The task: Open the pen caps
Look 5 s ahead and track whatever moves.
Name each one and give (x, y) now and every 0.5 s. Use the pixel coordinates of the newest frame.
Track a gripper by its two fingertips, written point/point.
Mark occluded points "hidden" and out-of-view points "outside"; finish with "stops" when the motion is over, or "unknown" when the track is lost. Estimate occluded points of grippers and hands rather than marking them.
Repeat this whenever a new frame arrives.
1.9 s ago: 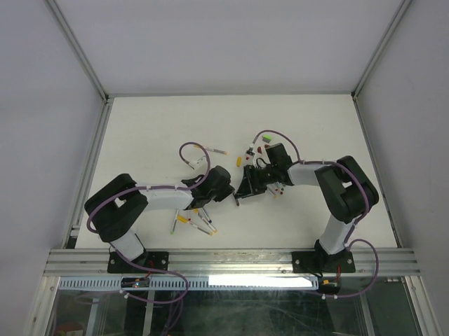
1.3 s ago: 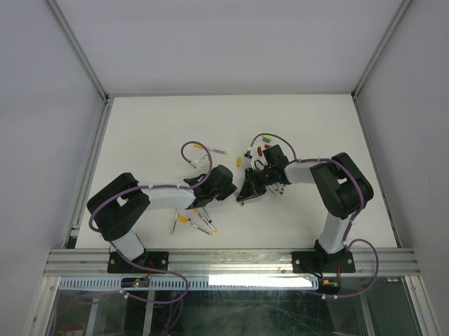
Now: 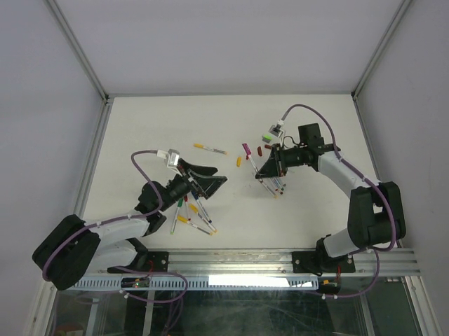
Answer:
white pen body with magenta tip: (254, 166) (254, 169) (250, 172) (252, 181) (254, 189) (252, 186) (250, 186) (258, 189) (261, 190) stops
magenta pen cap: (246, 148) (246, 150) (241, 155) (243, 166) (245, 174) (240, 168) (207, 138) (192, 141) (192, 167) (198, 173) (206, 177)
robot's left gripper: (216, 167)/(225, 176) (228, 164)/(233, 168) (239, 155)/(242, 156) (243, 156)/(244, 156) (248, 169)/(248, 169) (243, 164)/(244, 165) (200, 127)/(201, 126) (188, 136)/(189, 135) (190, 161)/(191, 161) (196, 168)/(197, 167) (205, 172)/(206, 171)
robot's right gripper: (256, 176)/(256, 176) (255, 178)/(255, 178) (253, 183)/(253, 182) (252, 185)/(252, 185) (251, 186)/(252, 182) (249, 187)/(249, 187) (248, 191)/(248, 191) (258, 193)/(258, 193) (262, 194)/(262, 194) (263, 192)/(264, 191) (263, 191)/(265, 189)

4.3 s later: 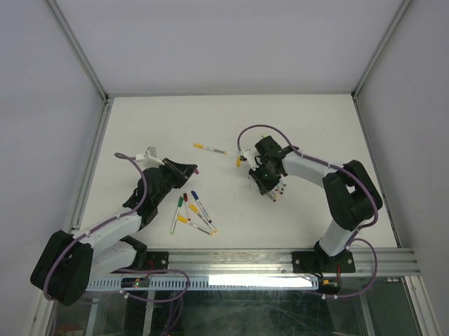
magenta pen cap: (196, 171) (201, 176) (215, 177) (223, 170) (229, 169) (232, 167) stops
robot's left gripper: (194, 166)/(195, 165) (201, 173)/(202, 172) (215, 173)/(216, 172) (223, 168)/(224, 167) (229, 167)/(231, 166) (229, 167)/(234, 165) (218, 155)/(229, 152) (197, 153)/(216, 147) (197, 152)/(216, 142) (197, 157)/(217, 147) (201, 152)/(221, 143)
robot's right gripper: (262, 192)/(263, 192) (263, 192)/(265, 190) (263, 190)/(265, 188) (264, 182)/(266, 180) (264, 181)/(267, 179) (265, 180)/(268, 178) stops

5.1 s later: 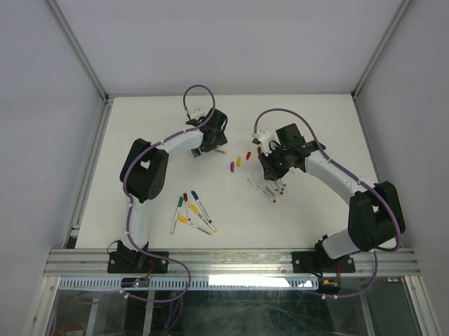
white pen body with yellow tip: (212, 149) (211, 150) (208, 152) (201, 156) (200, 157) (199, 162) (204, 165) (221, 164) (230, 168) (233, 163) (249, 164)
yellow pen cap: hidden hidden hidden hidden hidden hidden (205, 149) (219, 146) (229, 150) (231, 146) (242, 146)
robot's left gripper: (201, 153)/(219, 145) (202, 154)/(216, 149) (202, 154)/(211, 152) (200, 156)/(202, 156) (195, 159)/(204, 157) (199, 162)/(200, 161) (204, 166)/(205, 166) (220, 163)/(221, 163) (230, 167)/(231, 167) (227, 164)/(234, 164) (215, 158)/(228, 165)
robot's right gripper: (265, 177)/(268, 175) (265, 177)/(268, 175) (265, 177)/(268, 175) (265, 177)/(268, 175) (265, 177)/(267, 175) (253, 184)/(256, 180) (235, 177)/(240, 165) (231, 182)/(235, 173) (226, 179)/(229, 176) (228, 174)/(229, 174) (246, 173)/(246, 172)

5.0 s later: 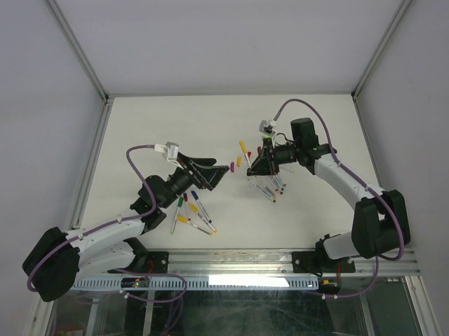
white pen body with yellow tip: (250, 164) (255, 169) (250, 175) (249, 177) (249, 178) (249, 178) (249, 178) (248, 179) (249, 179) (244, 182) (251, 191)
yellow pen cap: (243, 146) (248, 154) (241, 161) (240, 163) (239, 164) (239, 164) (239, 165) hidden hidden (201, 130) (195, 147)
robot's left gripper: (215, 159)/(228, 166) (221, 166)/(232, 174) (222, 166)/(232, 168) (218, 166)/(228, 164) (218, 161)/(228, 154) (232, 164)/(242, 158) (241, 163)/(243, 162) (241, 164)/(242, 163) (242, 163)/(244, 163) (208, 134)/(210, 133) (192, 139)/(193, 138)
robot's right gripper: (247, 172)/(247, 172) (254, 180)/(254, 179) (251, 184)/(251, 183) (250, 186)/(250, 185) (249, 187)/(250, 186) (249, 187)/(249, 186) (249, 187)/(249, 186) (247, 187)/(249, 182) (244, 184)/(245, 183) (240, 185)/(240, 185) (249, 194)/(249, 194)

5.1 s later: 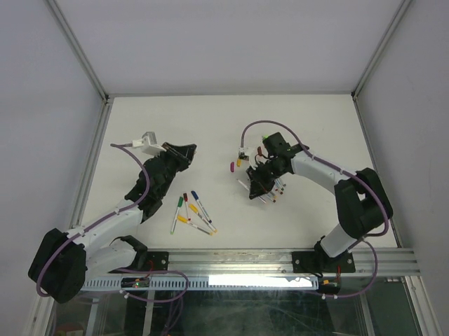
yellow pen cap: (194, 150) (198, 164) (206, 170) (209, 172) (211, 173) (215, 172) (221, 170) (225, 167) (228, 165) stops
robot's left gripper: (193, 145)/(194, 144) (197, 161)/(198, 160) (206, 166)/(208, 165) (210, 168)/(211, 167) (212, 170)/(213, 170) (214, 171)/(216, 170) (221, 170)/(223, 169) (220, 169)/(226, 166) (217, 166)/(224, 164) (203, 169)/(211, 167) (193, 179)/(211, 174)
robot's right gripper: (251, 197)/(251, 196) (256, 201)/(256, 201) (257, 199)/(257, 198) (256, 197)/(258, 195) (256, 196)/(258, 194) (255, 195)/(257, 192) (255, 195)/(257, 192) (255, 193)/(257, 190) (255, 191)/(257, 188) stops

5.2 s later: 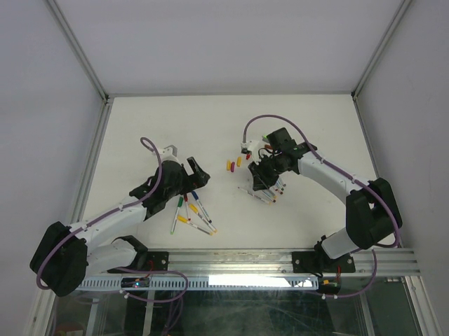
white pen with blue cap: (201, 207) (201, 207) (201, 207) (201, 207) (203, 206) (209, 203) (217, 200) (224, 201) (229, 201) stops
robot's left gripper: (189, 183)/(208, 176) (192, 190)/(213, 181) (189, 193)/(211, 184) (191, 195)/(208, 188) (194, 195)/(203, 192) (203, 190)/(205, 190) (214, 183)/(216, 182) (222, 186)/(223, 185) (224, 189)/(225, 188) (220, 190)/(223, 187) (215, 190)/(224, 182)
robot's right gripper: (254, 189)/(256, 186) (254, 189)/(256, 186) (254, 189)/(256, 186) (254, 189)/(256, 186) (254, 189)/(256, 186) (249, 190)/(251, 186) (239, 201)/(243, 195) (227, 206)/(232, 202) (226, 204)/(230, 202) (229, 202)/(230, 202) (232, 202)/(232, 202)

